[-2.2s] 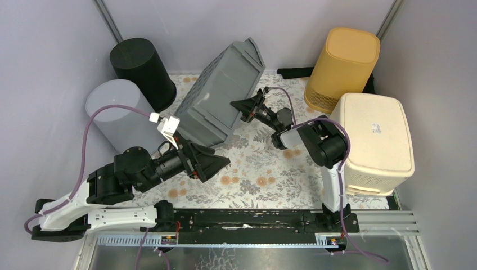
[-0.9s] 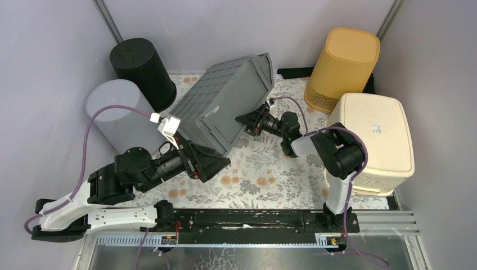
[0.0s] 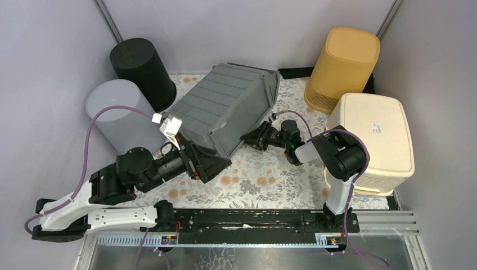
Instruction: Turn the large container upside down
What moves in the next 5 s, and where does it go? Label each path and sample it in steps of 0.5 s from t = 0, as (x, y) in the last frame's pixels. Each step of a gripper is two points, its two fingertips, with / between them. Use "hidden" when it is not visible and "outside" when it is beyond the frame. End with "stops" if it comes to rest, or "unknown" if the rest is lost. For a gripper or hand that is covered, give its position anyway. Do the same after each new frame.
large grey plastic crate: (225, 109) (227, 110) (230, 113) (231, 113) (231, 113) (237, 115) (247, 112) (252, 102) (244, 92) (237, 85) (247, 81)
robot's left gripper: (218, 152)/(232, 160) (219, 152)/(233, 160) (219, 152)/(234, 160) (214, 163)/(231, 165) (198, 151)/(218, 146) (201, 141)/(220, 135) (204, 133)/(222, 125) (205, 116)/(222, 109) (197, 104)/(212, 95) (187, 91)/(202, 81) (196, 78)/(209, 68)
robot's right gripper: (241, 137)/(242, 140) (244, 139)/(244, 141) (252, 139)/(253, 140) (253, 138)/(254, 140) (253, 138)/(254, 139) (255, 141)/(255, 143) (255, 144)/(256, 145) (253, 136)/(253, 138) (239, 130)/(241, 134) (222, 135)/(225, 138) (217, 138)/(222, 141)

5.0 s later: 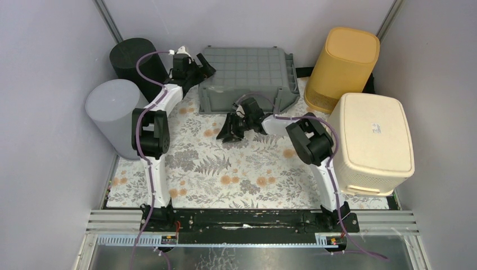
cream plastic basket: (370, 144) (370, 144) (374, 145) (384, 148) (380, 148) (380, 148) (382, 148) stops
robot's left gripper: (197, 77)/(210, 68) (201, 70)/(214, 61) (192, 93)/(207, 84) (186, 115)/(201, 107) (173, 124)/(190, 116) (163, 132)/(182, 125) (163, 131)/(183, 127) (164, 131)/(184, 128) (167, 128)/(186, 125) stops
robot's right gripper: (217, 138)/(223, 141) (259, 132)/(267, 134) (303, 143)/(315, 150) (309, 142)/(323, 151) (311, 126)/(327, 134) (303, 127)/(322, 131) (306, 128)/(325, 130) (312, 125)/(332, 129) (318, 124)/(338, 129) (317, 130)/(337, 135) (311, 131)/(331, 133)

